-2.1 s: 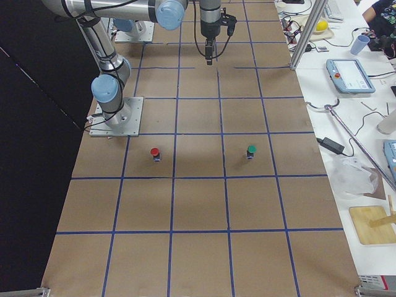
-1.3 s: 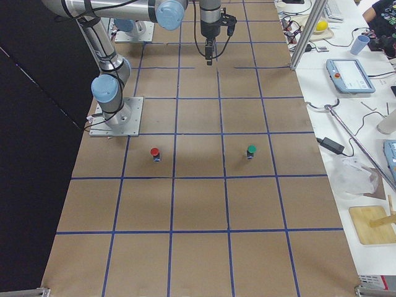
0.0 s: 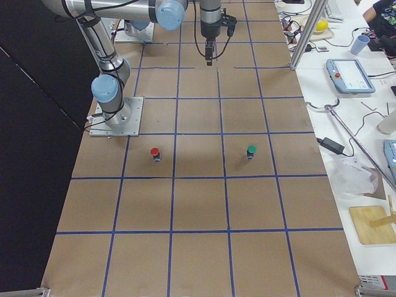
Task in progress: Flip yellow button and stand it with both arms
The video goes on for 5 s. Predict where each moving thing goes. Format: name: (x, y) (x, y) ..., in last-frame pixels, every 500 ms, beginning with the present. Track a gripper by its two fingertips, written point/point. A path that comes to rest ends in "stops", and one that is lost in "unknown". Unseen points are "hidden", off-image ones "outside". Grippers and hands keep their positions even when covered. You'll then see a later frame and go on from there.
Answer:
robot's left gripper: outside (206, 2)/(208, 8) (206, 7)/(207, 13) (206, 9)/(207, 14) (207, 9)/(207, 14) (207, 11)/(207, 13) (210, 13)/(210, 14) (216, 20)/(216, 20) (217, 22)/(217, 20) (213, 20)/(213, 15) (212, 17)/(212, 12)
robot's right gripper: (212, 52)/(209, 65) (212, 52)/(209, 65) (209, 53)/(207, 65) (208, 53)/(205, 65) (210, 51)/(207, 64) (213, 50)/(206, 63) (224, 36)/(211, 48) (231, 23)/(214, 30) (231, 22)/(213, 26) (228, 24)/(210, 26) (224, 21)/(206, 23)

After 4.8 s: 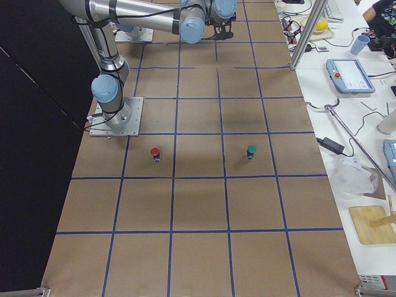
robot's left gripper: (212, 19)/(212, 14) (212, 14)/(213, 8) (213, 13)/(214, 8) (212, 13)/(213, 7) (210, 11)/(211, 5) (209, 11)/(210, 5) (209, 11)/(210, 5) (209, 12)/(210, 6) (209, 13)/(211, 0) (210, 13)/outside (216, 10)/(219, 5)
robot's right gripper: (226, 22)/(208, 24) (220, 20)/(203, 22) (218, 18)/(200, 20) (219, 15)/(201, 17) (218, 14)/(201, 16) (215, 13)/(205, 14) (214, 13)/(206, 14) (215, 13)/(207, 14) (215, 13)/(207, 14) (219, 14)/(211, 15) (230, 24)/(222, 25)

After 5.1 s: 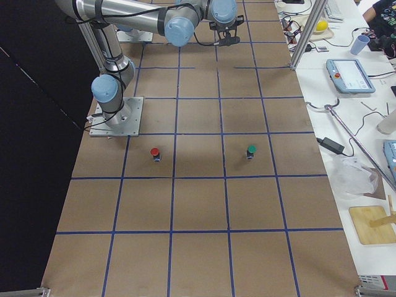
yellow push button: hidden hidden (231, 103) (230, 116) (227, 128) (222, 135) (217, 142) (213, 147) (211, 148) stops
robot's left gripper: (216, 8)/(219, 5) outside outside stops
robot's right gripper: (232, 32)/(224, 33) (229, 67)/(222, 72) (231, 94)/(228, 100) (230, 120)/(230, 127) (223, 133)/(224, 140) (219, 138)/(221, 145) (216, 141)/(218, 148) (215, 142)/(216, 149) (213, 143)/(214, 150) stops

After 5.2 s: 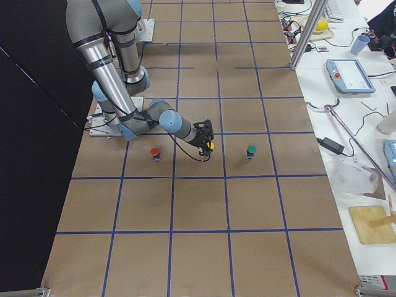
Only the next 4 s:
robot's right gripper: (210, 144)/(212, 151) (210, 142)/(212, 153) (211, 139)/(213, 156) (225, 124)/(226, 142) (232, 86)/(233, 103) (229, 53)/(228, 66) (215, 42)/(214, 53) (212, 47)/(210, 59) (210, 48)/(207, 60)

